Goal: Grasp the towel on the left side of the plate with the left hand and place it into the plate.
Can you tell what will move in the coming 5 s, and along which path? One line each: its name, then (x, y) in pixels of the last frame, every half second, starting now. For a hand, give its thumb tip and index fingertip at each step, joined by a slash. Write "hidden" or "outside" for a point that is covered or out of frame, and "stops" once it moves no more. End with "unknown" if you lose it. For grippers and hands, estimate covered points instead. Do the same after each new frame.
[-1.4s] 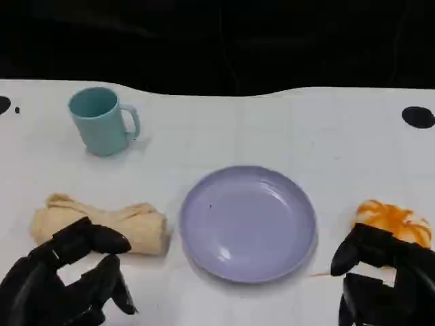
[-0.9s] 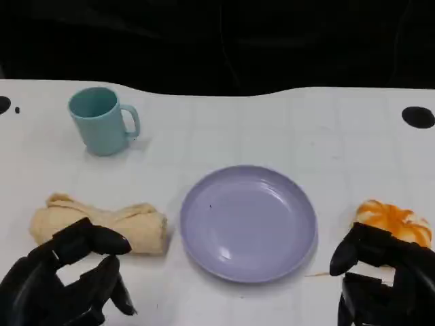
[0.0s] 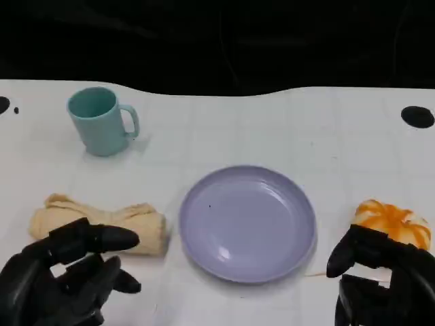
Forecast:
rolled beige towel: (99, 228) (99, 228) (99, 228) (105, 222) (115, 212) (124, 201) (174, 201) (234, 204) (241, 221) (244, 211) (244, 211)
left robot hand: (117, 258)/(138, 240) (125, 260)/(135, 188) (118, 262)/(129, 190) (119, 255)/(133, 192) (130, 243)/(142, 186) (141, 231)/(152, 179) (184, 231)/(200, 180) (235, 234)/(258, 183) (239, 245)/(265, 179) (219, 228)/(258, 141) (169, 228)/(200, 195)

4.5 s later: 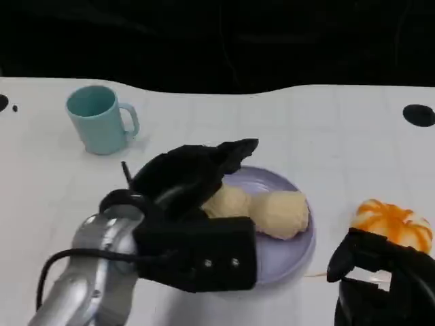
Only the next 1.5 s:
left robot hand: (219, 228)/(258, 141) (169, 228)/(200, 195) (136, 238)/(160, 236) (131, 253)/(150, 250)

